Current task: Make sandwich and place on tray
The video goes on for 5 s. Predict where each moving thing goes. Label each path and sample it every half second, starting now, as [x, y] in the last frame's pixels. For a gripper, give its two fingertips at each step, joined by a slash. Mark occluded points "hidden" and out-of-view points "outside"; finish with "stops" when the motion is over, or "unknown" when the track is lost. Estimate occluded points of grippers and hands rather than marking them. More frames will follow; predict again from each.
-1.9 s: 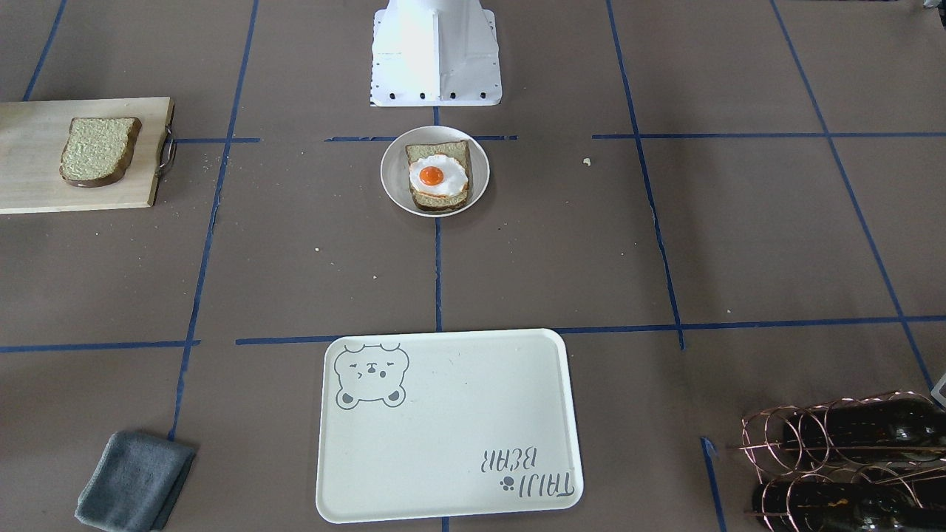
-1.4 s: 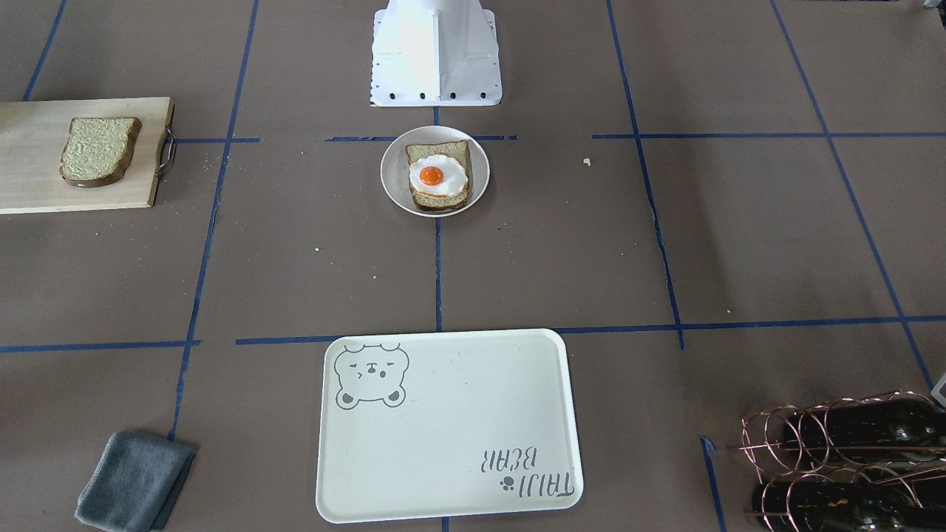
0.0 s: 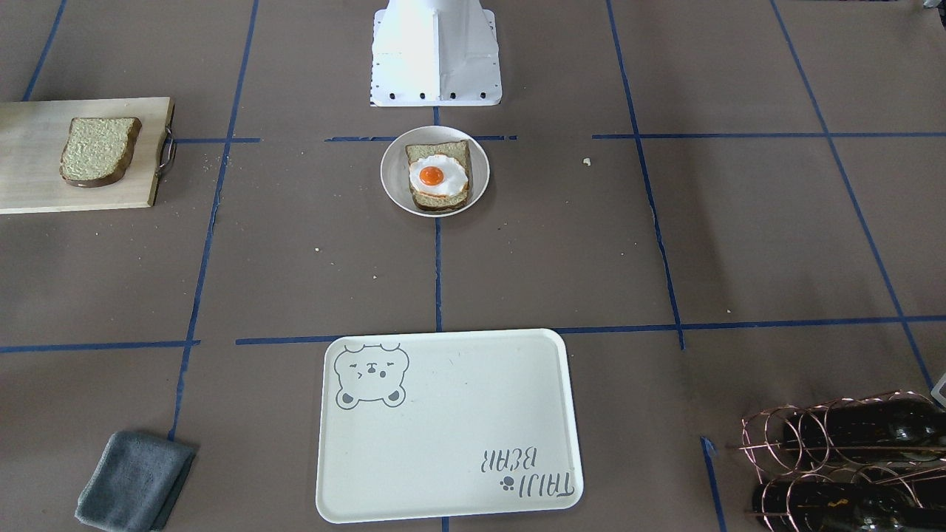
plain bread slice: [99, 151] [99, 151] [99, 151] [99, 151] [99, 151] [101, 149] [106, 143] [115, 138] [158, 141] [232, 145] [330, 147]
robot's right gripper: outside [7, 158]/outside [44, 161]/outside [84, 165]/[43, 175] [91, 163]/[53, 173] [74, 163]/[65, 165] [67, 158]/[66, 158] [81, 145]/[80, 146] [102, 133]/[102, 133] [210, 164]/[210, 164] [361, 162]/[360, 163]

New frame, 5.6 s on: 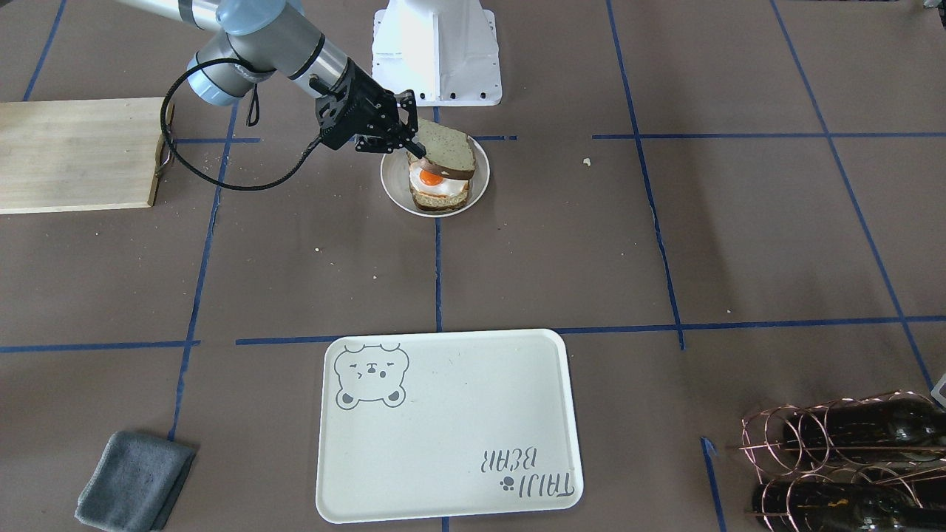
robot's left gripper: outside outside outside outside outside outside outside outside outside [856, 231]/[796, 197] [693, 208]/[646, 181]
robot's right gripper: [423, 152]/[422, 153] [427, 163]/[426, 164] [416, 172]/[416, 172] [414, 180]/[411, 182] [411, 180]/[374, 198] [337, 210]/[284, 223] [212, 236]/[147, 252] [3, 217]/outside outside outside outside

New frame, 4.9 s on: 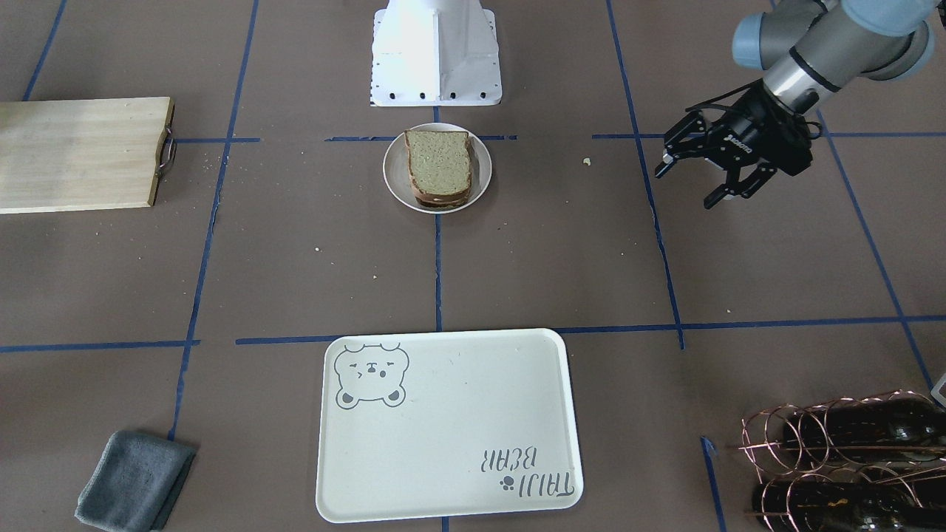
plain bread slice: [439, 164] [439, 164] [439, 164] [439, 164] [438, 162] [434, 156] [442, 179] [447, 213] [445, 295] [443, 378] [441, 425]
round white plate: [438, 168] [438, 168] [438, 168] [438, 168] [437, 168] [434, 166] [441, 189] [447, 223] [448, 301] [450, 379] [451, 422]
bread slice with fried egg: [440, 173] [440, 173] [440, 173] [440, 173] [439, 172] [435, 171] [444, 194] [451, 227] [451, 304] [451, 381] [451, 423]
robot's left gripper: [711, 211]/[663, 181] [633, 200]/[588, 182] [544, 189]/[505, 178] [503, 183]/[481, 177] [489, 176]/[474, 172] [479, 172]/[478, 172] [477, 175]/[476, 174] [497, 211]/[496, 211] [501, 309]/[499, 310] [500, 386]/[498, 387] [508, 397]/[495, 401]

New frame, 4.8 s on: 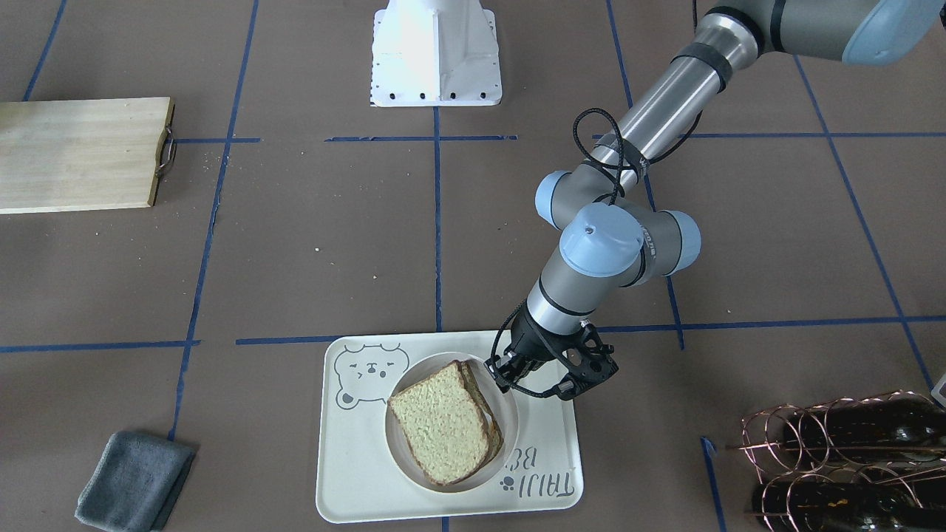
robot's left gripper: [501, 396]/[498, 398] [539, 381]/[501, 388] [663, 296]/[605, 295] [904, 247]/[833, 240] outside outside outside outside outside outside outside

